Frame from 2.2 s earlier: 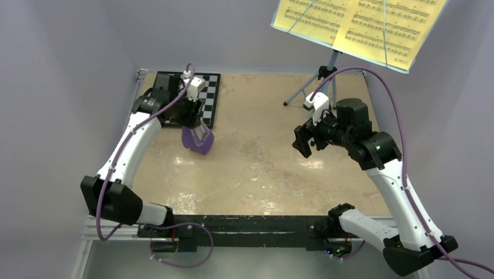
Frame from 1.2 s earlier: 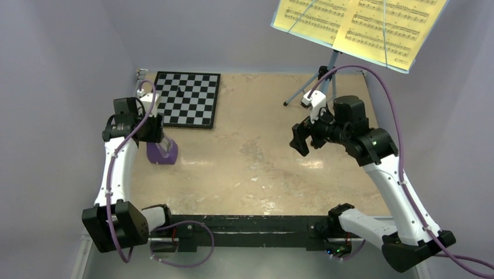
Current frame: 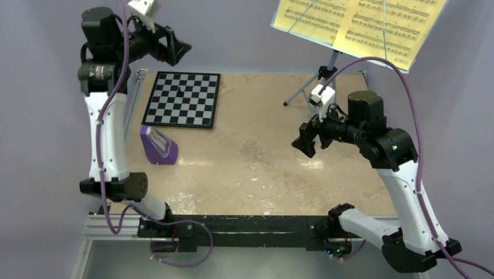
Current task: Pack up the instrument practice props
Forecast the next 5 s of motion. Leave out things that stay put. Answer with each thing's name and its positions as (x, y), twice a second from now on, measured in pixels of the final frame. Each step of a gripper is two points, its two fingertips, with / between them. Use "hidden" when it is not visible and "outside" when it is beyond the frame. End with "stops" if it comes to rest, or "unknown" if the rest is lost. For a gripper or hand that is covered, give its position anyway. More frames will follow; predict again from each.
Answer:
light blue tripod music stand: (351, 46) (351, 46) (351, 46) (351, 46) (347, 47) (339, 48) (332, 54) (325, 55) (320, 56) stops
yellow sheet of music: (310, 17) (310, 17) (310, 17) (310, 17) (306, 18) (298, 20) (292, 27) (286, 32) (282, 34) stops
yellow sheet of music: (387, 28) (387, 28) (387, 28) (387, 28) (383, 28) (374, 28) (369, 34) (364, 35) (359, 35) stops
robot's left gripper: (170, 31)/(191, 45) (239, 32)/(248, 45) (273, 56)/(278, 66) (295, 79)/(301, 90) (310, 85)/(312, 89) (302, 92)/(303, 94) (294, 101)/(295, 103) (290, 106)/(291, 108) (286, 108)/(287, 111) (273, 109)/(283, 128) (237, 126)/(244, 151)
robot's right gripper: (293, 143)/(310, 124) (318, 129)/(343, 118) (316, 136)/(339, 126) (316, 136)/(338, 127) (317, 141)/(339, 132) (318, 140)/(340, 131) (314, 149)/(335, 140) (315, 173)/(335, 159) (315, 173)/(335, 160) (315, 173)/(335, 159) (314, 168)/(335, 153)

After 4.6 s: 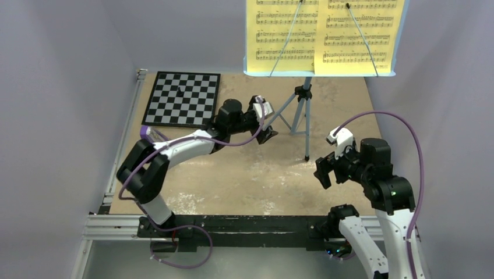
robot's left gripper: (268, 112)/(277, 132) (230, 122)/(237, 148) (192, 47)/(211, 80) outside/(236, 4) outside/(224, 13) (205, 22)/(219, 49) (236, 52)/(241, 65) (231, 62)/(234, 75) (236, 68)/(240, 87) (230, 57)/(237, 79) (237, 40)/(245, 55)
robot's right gripper: (315, 173)/(335, 159) (314, 168)/(334, 152) (314, 170)/(333, 152) (314, 178)/(332, 161) (327, 148)/(350, 127) (326, 118)/(351, 100) (347, 70)/(381, 54) (334, 84)/(363, 68) (297, 60)/(312, 47) (272, 56)/(277, 44) (274, 68)/(277, 52)

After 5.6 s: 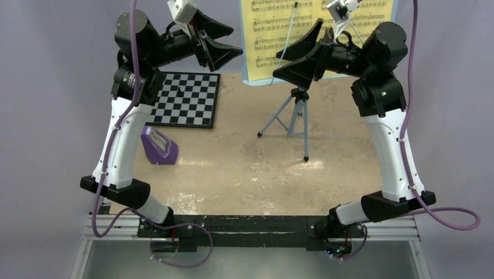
robot's left gripper: (232, 29)/(242, 48) outside/(242, 25) outside outside/(256, 3) (213, 10)/(242, 28) (229, 22)/(256, 37) (214, 29)/(243, 41) (222, 37)/(246, 57) (239, 34)/(261, 50) (220, 34)/(243, 54) (239, 36)/(260, 54)
robot's right gripper: (273, 72)/(276, 55) (273, 75)/(275, 57) (274, 79)/(276, 60) (273, 81)/(276, 61) (273, 81)/(276, 61) (273, 81)/(276, 61) (273, 80)/(275, 61) (273, 81)/(275, 63) (273, 83)/(276, 64) (273, 83)/(276, 64) (269, 69)/(274, 52)

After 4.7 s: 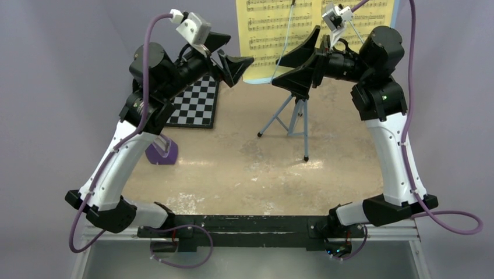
yellow sheet of music: (276, 36) (274, 35) (266, 38) (267, 40) (265, 41) (257, 39) (246, 37) (215, 42) (208, 61) (203, 90) (204, 83)
robot's left gripper: (230, 36)/(252, 56) (238, 28)/(260, 46) (217, 31)/(243, 46) (231, 41)/(245, 56) (238, 56)/(241, 60) (232, 52)/(232, 52) (218, 50)/(218, 50) (180, 48)/(180, 48) (171, 67)/(171, 67) (176, 80)/(176, 80) (197, 76)/(197, 76)
robot's right gripper: (272, 80)/(276, 62) (267, 62)/(273, 46) (271, 62)/(274, 45) (271, 63)/(274, 47) (273, 69)/(276, 51) (273, 70)/(276, 52) (273, 71)/(277, 53) (273, 75)/(278, 54) (290, 98)/(303, 71) (301, 116)/(318, 87) (305, 119)/(323, 91)

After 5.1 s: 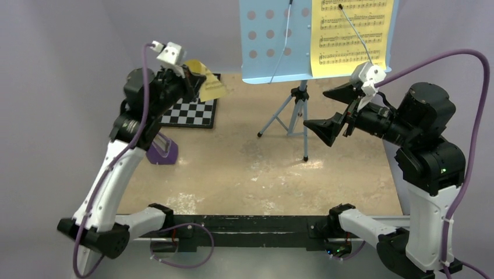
yellow sheet of music: (204, 81) (251, 115) (236, 149) (229, 154) (222, 159) (217, 163) stops
robot's left gripper: (205, 76)/(205, 76) (232, 116)/(232, 116) (220, 154)/(220, 154) (203, 180)/(203, 180) (203, 170)/(204, 169) (193, 182)/(199, 178) (196, 170)/(204, 167) (196, 119)/(210, 127) (201, 41)/(214, 52) (221, 34)/(233, 50) (234, 45)/(243, 61)
robot's right gripper: (305, 120)/(324, 92) (311, 122)/(331, 94) (309, 122)/(329, 94) (302, 114)/(321, 88) (298, 107)/(316, 82) (298, 106)/(315, 81) (301, 108)/(320, 81) (341, 81)/(376, 59) (370, 48)/(410, 42) (361, 42)/(392, 37) (362, 38)/(390, 33)

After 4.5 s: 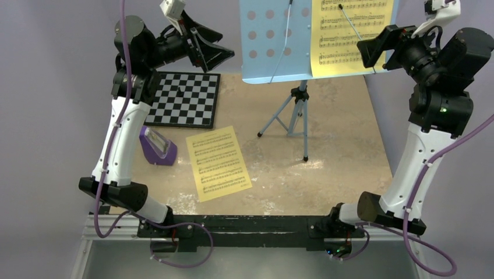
light blue tripod music stand: (313, 57) (313, 57) (315, 57) (317, 56) (322, 55) stops
yellow sheet of music: (351, 36) (351, 36) (352, 37) (352, 39) (353, 40) (354, 41) stops
robot's left gripper: (222, 35)/(233, 51) (235, 46)/(244, 62) (240, 48)/(249, 62) (238, 33)/(250, 47) (234, 25)/(248, 38) outside/(226, 12) (267, 24)/(274, 52) (322, 44)/(332, 61) (343, 48)/(352, 65) (353, 52)/(361, 68) (355, 55)/(358, 60)
robot's right gripper: (360, 42)/(391, 37) (362, 38)/(389, 32) (358, 46)/(382, 39) (374, 46)/(406, 38) (364, 56)/(388, 51) (362, 61)/(386, 55) (363, 60)/(387, 54) (362, 61)/(387, 55) (361, 63)/(386, 58) (363, 65)/(386, 61) (374, 62)/(390, 61)

